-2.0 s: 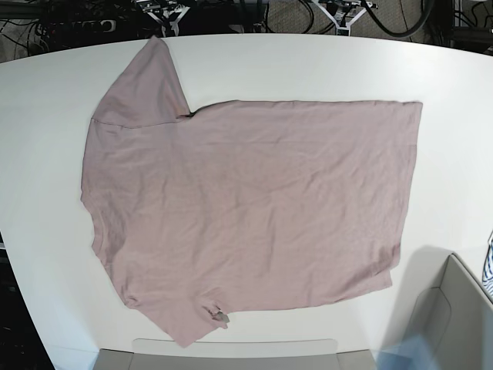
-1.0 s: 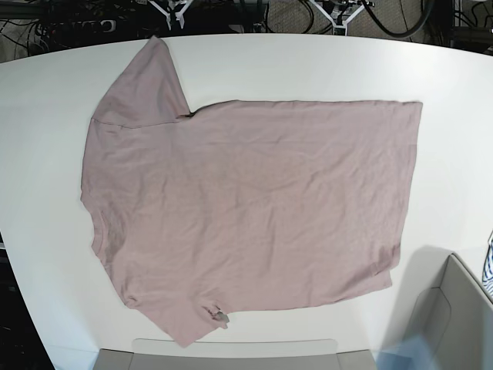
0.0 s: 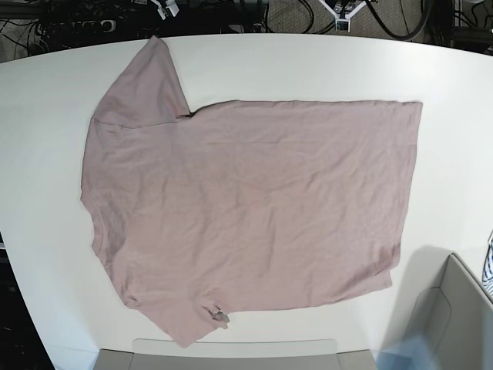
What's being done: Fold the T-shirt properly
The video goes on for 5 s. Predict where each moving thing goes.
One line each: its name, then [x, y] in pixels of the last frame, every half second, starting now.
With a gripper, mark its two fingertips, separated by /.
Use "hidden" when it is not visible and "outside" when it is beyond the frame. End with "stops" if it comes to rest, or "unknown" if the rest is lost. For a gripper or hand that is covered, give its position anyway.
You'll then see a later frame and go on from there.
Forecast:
robot's left gripper: outside outside outside [424, 19]/[424, 19] [442, 74]/[441, 74] [441, 88]/[441, 88] [427, 91]/[426, 91] [425, 91]/[424, 91] [418, 94]/[417, 94] [433, 133]/[424, 135] [417, 108]/[408, 110]
robot's right gripper: outside outside outside [115, 60]/[115, 60] [104, 113]/[104, 114] [84, 116]/[81, 117] [85, 93]/[73, 95] [124, 87]/[113, 87] [146, 93]/[138, 92] [137, 92]/[134, 92] [137, 92]/[130, 92]

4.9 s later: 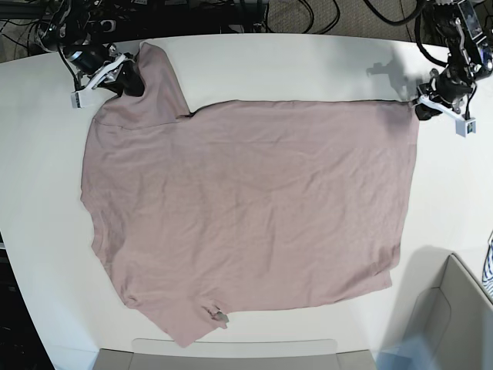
dusty pink T-shirt: [238, 201] [240, 196] [241, 190] [241, 182] [241, 184] [241, 197] [242, 202] [243, 203] [243, 203] [243, 203] [243, 199]
robot's left gripper: [422, 112]/[414, 114] [409, 117]/[400, 118] [397, 112]/[397, 112] [417, 95]/[416, 96] [421, 116]/[420, 116] [417, 146]/[417, 146] [411, 172]/[411, 172] [411, 166]/[406, 168] [447, 177]/[442, 179] [374, 160]/[373, 160] [372, 125]/[372, 125]
robot's right gripper: [137, 92]/[130, 92] [137, 93]/[130, 93] [130, 92]/[130, 92] [92, 76]/[91, 76] [86, 112]/[86, 112] [97, 162]/[96, 162] [101, 188]/[101, 188] [116, 186]/[106, 190] [89, 209]/[76, 214] [106, 181]/[106, 181] [114, 155]/[114, 155]

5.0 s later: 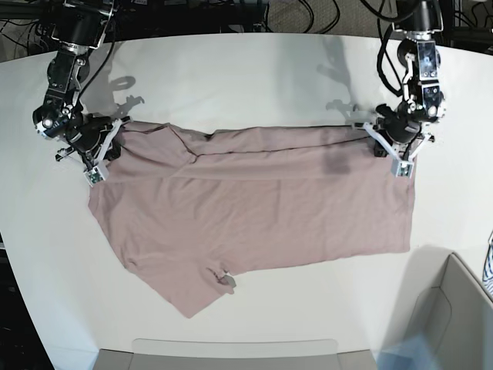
dusty pink T-shirt: [243, 199] [239, 161] [243, 138] [243, 135] [244, 131] stops
robot's left gripper: [372, 125]/[372, 125] [372, 82]/[372, 82] [386, 55]/[386, 55] [395, 65]/[394, 65] [397, 104]/[397, 104] [400, 115]/[399, 115] [399, 122]/[399, 122] [387, 123]/[386, 123] [387, 125]/[387, 125] [388, 130]/[387, 130] [391, 154]/[390, 154]
robot's right gripper: [114, 155]/[114, 155] [98, 114]/[98, 114] [89, 99]/[89, 100] [59, 132]/[59, 132] [128, 187]/[128, 187] [108, 142]/[108, 142] [106, 207]/[98, 211] [134, 219]/[127, 223] [136, 236]/[130, 239] [145, 228]/[139, 229] [168, 217]/[162, 220]

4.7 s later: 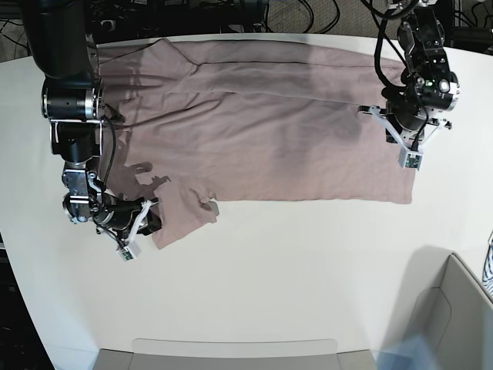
dusty pink T-shirt: [246, 128] [246, 128] [247, 128] [248, 129] [248, 131] [247, 134] [245, 122] [243, 113] [239, 104] [239, 101] [239, 99]
robot's left gripper: [388, 131]/[387, 130] [412, 184]/[403, 183] [408, 186]/[400, 184] [393, 183]/[392, 182] [402, 199]/[402, 199] [404, 193]/[403, 193] [422, 184]/[421, 184] [418, 159]/[417, 159] [417, 140]/[417, 139] [429, 121]/[428, 121] [421, 106]/[420, 105]
robot's right gripper: [154, 223]/[148, 226] [161, 217]/[155, 219] [157, 217]/[152, 220] [151, 218]/[151, 219] [149, 236]/[148, 236] [139, 243]/[139, 243] [117, 230]/[116, 230] [95, 192]/[95, 193] [100, 144]/[100, 144] [107, 103]/[107, 103] [105, 99]/[104, 99]

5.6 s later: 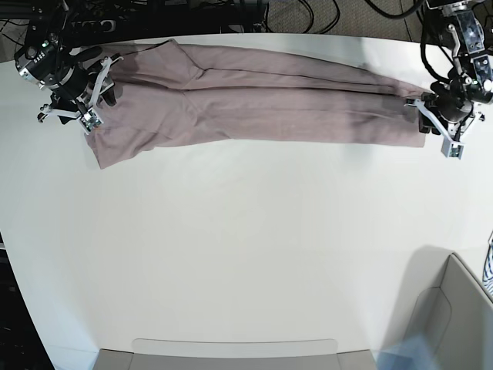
dusty pink T-shirt: [239, 99] [244, 104] [249, 109] [253, 112] [248, 111] [243, 110] [238, 108] [233, 108] stops
robot's left gripper: [429, 124]/[419, 121] [414, 113]/[405, 110] [399, 110]/[397, 109] [436, 119]/[435, 119] [442, 125]/[441, 124] [427, 130]/[425, 130] [337, 117]/[334, 116] [287, 111]/[285, 110] [271, 109]/[264, 103] [280, 116]/[269, 107] [292, 109]/[280, 100]
robot's right gripper: [110, 106]/[93, 118] [110, 107]/[92, 119] [108, 114]/[91, 126] [114, 131]/[95, 142] [114, 131]/[95, 142] [124, 125]/[107, 136] [114, 128]/[96, 139] [109, 135]/[92, 145] [112, 134]/[94, 145] [114, 135]/[96, 146] [118, 112]/[105, 115]

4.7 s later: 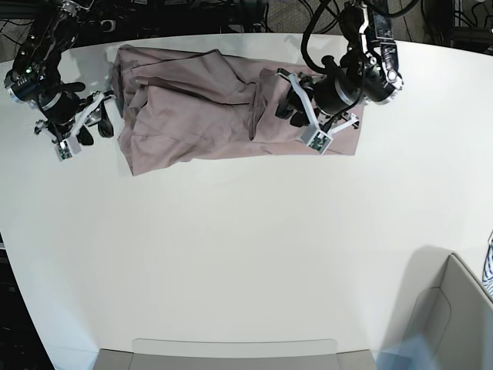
dusty pink T-shirt: [230, 108] [230, 108] [237, 109] [221, 121] [206, 133] [226, 127] [243, 123] [244, 121] [245, 120] [246, 118] [246, 116]
robot's left gripper: [289, 117]/[278, 109] [292, 110]/[280, 101] [292, 110]/[280, 101] [300, 126]/[295, 122] [386, 118]/[385, 118] [387, 116]/[387, 116] [387, 115]/[386, 115] [383, 113]/[383, 113] [376, 104]/[375, 104] [376, 104]/[375, 104] [307, 126]/[306, 125]
robot's right gripper: [109, 137]/[91, 143] [138, 117]/[124, 121] [173, 122]/[169, 124] [119, 160]/[117, 160] [157, 171]/[156, 172] [236, 137]/[235, 139] [286, 117]/[278, 133] [254, 170]/[240, 185] [243, 117]/[233, 132] [276, 112]/[268, 130] [191, 173]/[191, 173]

